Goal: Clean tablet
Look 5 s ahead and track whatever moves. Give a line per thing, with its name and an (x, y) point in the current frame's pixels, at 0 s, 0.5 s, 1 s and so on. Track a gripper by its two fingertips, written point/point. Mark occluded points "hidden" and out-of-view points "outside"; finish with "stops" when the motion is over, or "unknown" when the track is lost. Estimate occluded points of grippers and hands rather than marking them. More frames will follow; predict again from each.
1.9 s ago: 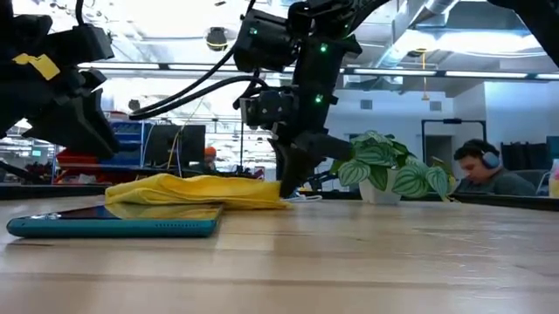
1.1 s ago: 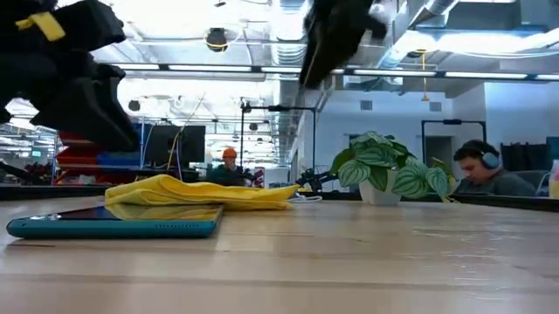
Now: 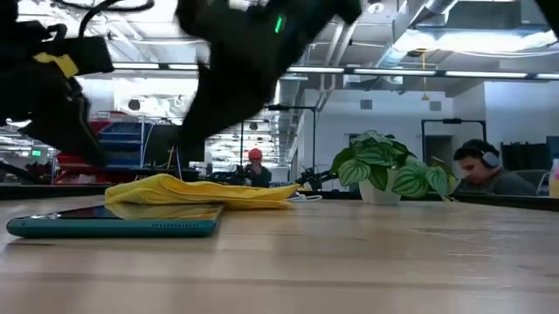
teal tablet: (129, 218) (236, 221) (420, 215) (420, 215) (420, 215) (420, 215) (420, 215) (420, 215) (430, 216) (424, 215) (425, 210)
yellow cloth: (197, 194) (197, 201) (197, 201) (176, 203) (176, 203) (180, 213) (177, 215) (173, 217) stops
left gripper: (99, 167)/(107, 160) (107, 154)/(114, 148) (145, 160)/(151, 154) (94, 190)/(112, 188) (142, 191)/(153, 188) (122, 206)/(140, 202) (207, 211)/(220, 207) (293, 215)/(301, 211) (371, 220)/(376, 215) stops
right gripper: (179, 150)/(189, 154) (298, 214)/(305, 209) (359, 195)/(364, 194) (426, 176)/(432, 174) (390, 181)/(396, 181) (445, 208)/(451, 207) (449, 209)/(446, 205) (453, 211)/(442, 202) (454, 212)/(436, 201) (444, 210)/(428, 197) (431, 184)/(445, 204)

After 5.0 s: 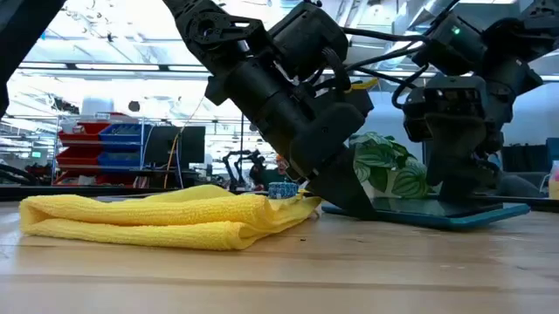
teal tablet: (425, 210) (421, 205) (416, 199) (411, 189) (404, 162) (406, 42) (397, 0) (384, 0) (354, 24) (297, 29) (282, 46)
left gripper: (371, 220)/(376, 215) (373, 220)/(377, 215) (375, 220)/(379, 215) (369, 213)/(376, 210) (335, 175)/(352, 181) (341, 59)/(343, 54) (346, 4)/(353, 0) (338, 1)/(343, 0) (343, 32)/(340, 27) (288, 31)/(285, 30) (275, 56)/(272, 54)
right gripper: (431, 184)/(445, 204) (420, 179)/(436, 195) (408, 173)/(427, 185) (397, 166)/(417, 174) (387, 147)/(400, 154) (397, 31)/(407, 38) (411, 0)/(421, 4) (404, 0)/(415, 1) (393, 0)/(411, 0) outside outside

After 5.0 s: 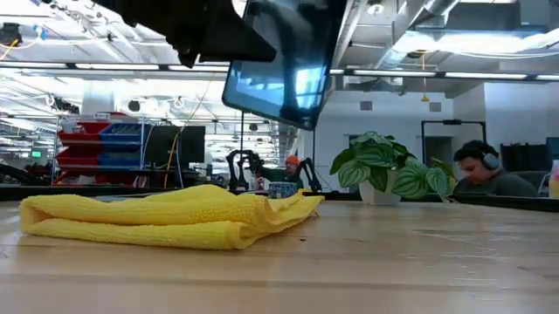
teal tablet: (282, 46) (280, 49) (280, 51) (276, 57) (274, 61) (264, 66) (251, 74) (251, 80) (251, 87) stops
yellow cloth: (170, 218) (170, 218) (170, 218) (170, 218) (170, 218) (170, 218) (178, 217) (198, 214) (217, 210) (229, 208) (229, 208)
Meyer's spray bottle: hidden hidden (501, 80) (477, 94) (471, 106) (445, 106) (431, 106) stops
left gripper: (275, 56)/(272, 54) (273, 57)/(270, 56) (271, 61)/(268, 60) (266, 69)/(262, 67) (261, 72)/(258, 70) (255, 77)/(251, 74) (246, 84)/(242, 81) (245, 93)/(241, 91) (244, 103)/(240, 100) stops

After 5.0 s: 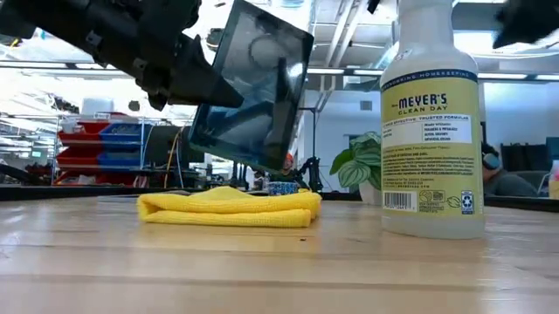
teal tablet: (252, 87) (252, 89) (256, 94) (263, 87) (264, 79) (273, 59) (273, 64) (281, 55) (293, 41) stops
Meyer's spray bottle: (431, 106) (431, 106) (422, 106) (394, 106) (391, 107) (391, 107) (393, 107) (398, 105) stops
left gripper: (243, 102)/(239, 99) (243, 103)/(239, 100) (251, 106)/(248, 104) (257, 100)/(253, 98) (257, 91)/(254, 88) (267, 69)/(263, 67) (267, 75)/(264, 73) (274, 66)/(271, 65) (285, 53)/(282, 51) stops
right gripper: (493, 46)/(505, 17) (459, 44)/(454, 4) (450, 25)/(427, 23) (404, 9)/(360, 41) (411, 0)/(352, 30) (413, 5)/(332, 26) (419, 12)/(325, 27) (411, 0)/(330, 11) (407, 0)/(329, 5) (407, 0)/(332, 5) (408, 0)/(334, 4)

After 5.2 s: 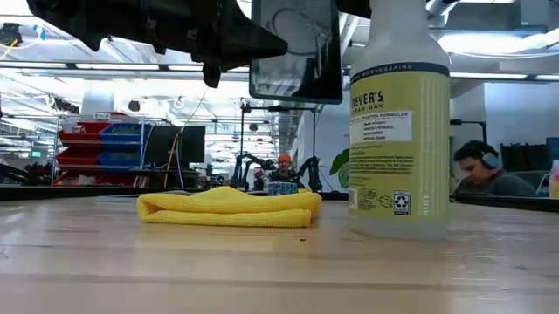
teal tablet: (295, 37) (291, 47) (279, 63) (238, 112) (231, 116) (236, 120) (240, 110) (236, 93) (231, 105) (229, 112) (232, 118)
yellow cloth: (229, 208) (229, 208) (229, 208) (229, 208) (229, 208) (232, 209) (236, 209) (235, 208) (235, 208) (231, 209) (217, 209)
Meyer's spray bottle: (399, 105) (403, 105) (416, 107) (484, 85) (509, 117) (521, 118) (530, 120) stops
left gripper: (287, 49)/(284, 47) (284, 59)/(280, 58) (268, 77)/(265, 75) (228, 130)/(224, 127) (221, 133)/(218, 130) (226, 141)/(223, 139) (232, 137)/(228, 134) (225, 117)/(222, 114) (216, 129)/(213, 125) stops
right gripper: (409, 0)/(335, 4) (376, 9)/(349, 46) (398, 7)/(382, 35) (467, 4)/(449, 24) (483, 16)/(466, 49) (489, 4)/(485, 31) outside outside (291, 8)/(297, 7) (275, 35)/(281, 36) (300, 66)/(305, 68)

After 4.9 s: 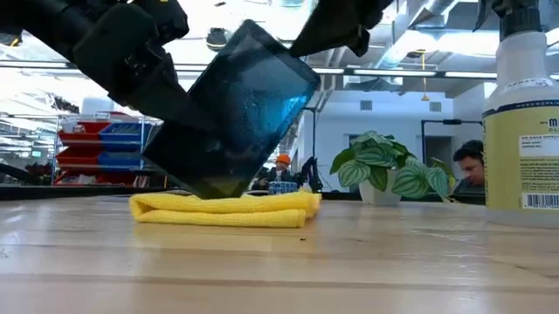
teal tablet: (231, 115) (236, 132) (238, 151) (239, 156) (228, 143) (221, 138) (220, 144) (225, 169) (216, 158) (188, 109) (176, 94)
yellow cloth: (224, 209) (195, 209) (195, 209) (194, 209) (194, 209) (195, 209) (197, 209) (200, 208) (180, 214) (175, 215) (175, 215)
left gripper: (216, 130)/(213, 126) (223, 120)/(220, 117) (226, 136)/(223, 132) (230, 141)/(227, 138) (221, 126)/(218, 123) (212, 122)/(210, 118) (206, 131)/(205, 127) (205, 167)/(205, 162) (199, 147)/(198, 141) (178, 93)/(176, 90) (168, 79)/(164, 81)
right gripper: (292, 53)/(297, 55) (321, 97)/(326, 99) (312, 64)/(317, 68) (303, 56)/(309, 60) (304, 48)/(309, 53) (305, 47)/(310, 51) (305, 47)/(310, 51) (305, 47)/(310, 51) (305, 47)/(310, 51) (302, 58)/(307, 62) (266, 101)/(273, 106)

